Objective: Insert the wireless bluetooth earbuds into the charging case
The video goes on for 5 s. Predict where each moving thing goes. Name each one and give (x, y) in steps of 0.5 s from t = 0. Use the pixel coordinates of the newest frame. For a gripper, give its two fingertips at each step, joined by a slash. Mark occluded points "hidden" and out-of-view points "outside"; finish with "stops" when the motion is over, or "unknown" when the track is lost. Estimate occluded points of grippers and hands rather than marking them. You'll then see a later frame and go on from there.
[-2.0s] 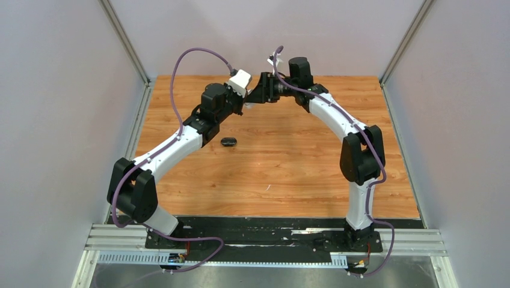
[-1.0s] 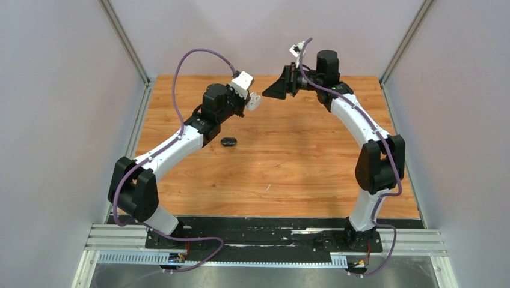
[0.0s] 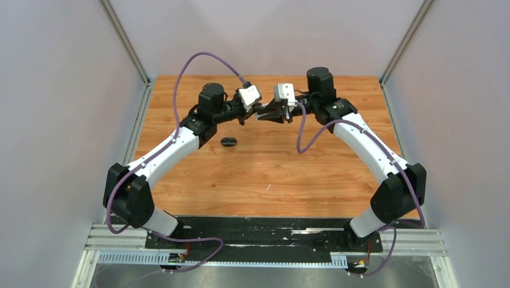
robot's right gripper: (259, 117)/(258, 113) (257, 118)/(257, 112) (259, 115)/(259, 110) (256, 117)/(256, 110) (255, 113)/(255, 113) (262, 106)/(262, 105) (261, 116)/(262, 109) (260, 117)/(260, 110) stops

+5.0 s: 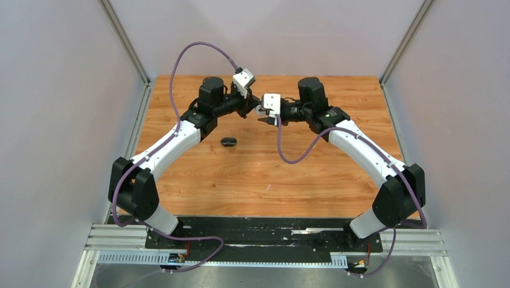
white charging case: (261, 108) (259, 104) (258, 103) (256, 102) stops
white earbud: hidden hidden hidden hidden hidden hidden hidden hidden hidden (264, 89) (269, 102)
robot's left gripper: (261, 101)/(261, 101) (259, 97)/(259, 97) (257, 98)/(257, 98) (253, 98)/(253, 98) (253, 97)/(253, 97) (254, 98)/(254, 98) (255, 98)/(255, 98) (254, 98)/(254, 98) (251, 95)/(251, 95) (253, 96)/(253, 96) (249, 98)/(249, 98)
robot's right gripper: (258, 119)/(258, 111) (256, 111)/(259, 101) (253, 108)/(257, 101) (252, 105)/(253, 103) (252, 102)/(253, 102) (254, 102)/(257, 97) (251, 109)/(255, 102) (250, 107)/(252, 103) (250, 102)/(251, 101) (259, 92)/(260, 91) (285, 117)/(286, 116)

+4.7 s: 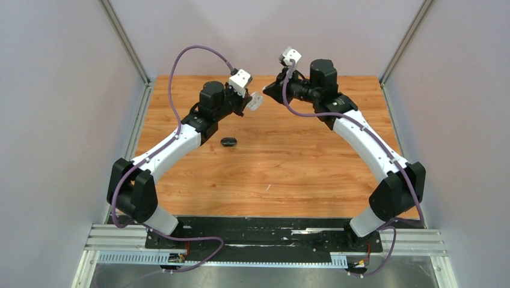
white charging case: (255, 101) (252, 104) (249, 107) (248, 108) (248, 105) (248, 105) (248, 107) stops
white earbud: (264, 89) (274, 114) (285, 139) (292, 152) stops
robot's left gripper: (251, 97)/(251, 97) (247, 101)/(247, 101) stops
robot's right gripper: (265, 90)/(266, 89) (295, 132)/(296, 132) (290, 145)/(290, 146) (292, 149)/(293, 150) (304, 149)/(305, 150) (304, 130)/(307, 127) (298, 154)/(295, 147) (300, 153)/(296, 147) (298, 154)/(295, 149) (297, 155)/(295, 151) (291, 131)/(290, 128)

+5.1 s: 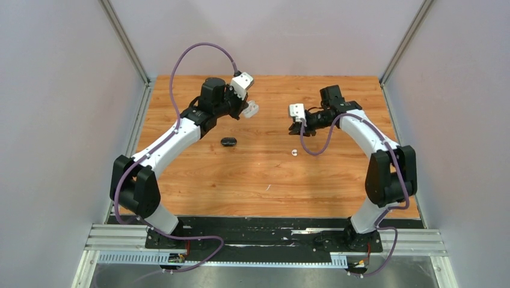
white earbud: (294, 153) (294, 153) (294, 153) (294, 153) hidden hidden (296, 173) stops
robot's right gripper: (290, 133)/(289, 130) (293, 142)/(292, 137) (297, 153)/(293, 146) (296, 155)/(293, 151) (297, 160)/(298, 157) (294, 164)/(300, 163) (295, 157)/(300, 152) (299, 176)/(297, 163) (297, 183)/(294, 174) stops

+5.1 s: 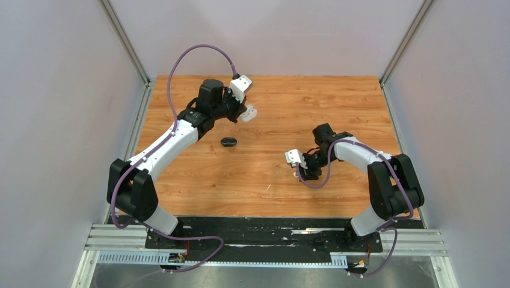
white charging case: (249, 114) (249, 114) (249, 114) (249, 114) (249, 114) (249, 114) (249, 114) (249, 114) (250, 114) (251, 115) (264, 116)
white earbud: (296, 174) hidden hidden hidden hidden hidden hidden hidden hidden hidden (270, 109)
robot's left gripper: (246, 108)/(246, 108) (246, 108)/(246, 108) (246, 108)/(246, 108) (246, 108)/(246, 108) (246, 108)/(246, 108) (246, 108)/(246, 108) (246, 108)/(246, 108) (246, 108)/(246, 108) (246, 108)/(246, 108) (249, 110)/(249, 110) (263, 110)/(263, 110)
robot's right gripper: (299, 181)/(297, 173) (298, 180)/(296, 172) (298, 179)/(296, 172) (298, 174)/(296, 167) (299, 181)/(297, 174) (298, 179)/(296, 173) (297, 177)/(295, 171) (295, 173)/(295, 167) (295, 170)/(295, 167) (290, 145)/(289, 144) (270, 111)/(270, 110)

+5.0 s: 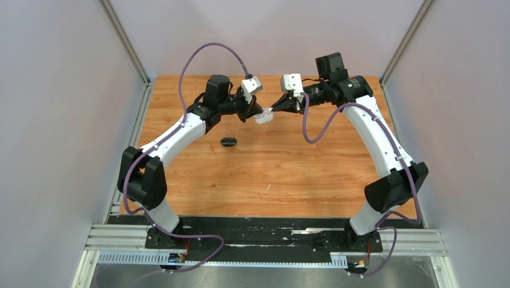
robot's left gripper: (262, 110)/(262, 110) (267, 109)/(267, 109) (268, 110)/(268, 110) (266, 110)/(266, 110) (266, 110)/(266, 110) (265, 110)/(265, 110) (265, 109)/(265, 109) (266, 109)/(266, 109) (265, 105)/(265, 105) (267, 103)/(267, 103) (267, 101)/(267, 101)
robot's right gripper: (272, 110)/(272, 109) (263, 116)/(263, 115) (263, 114)/(263, 114) (263, 117)/(263, 116) (262, 118)/(262, 117) (260, 121)/(260, 118) (259, 123)/(258, 115) (266, 119)/(267, 105) (285, 117)/(287, 107) (276, 115)/(275, 108) (272, 113)/(272, 111)

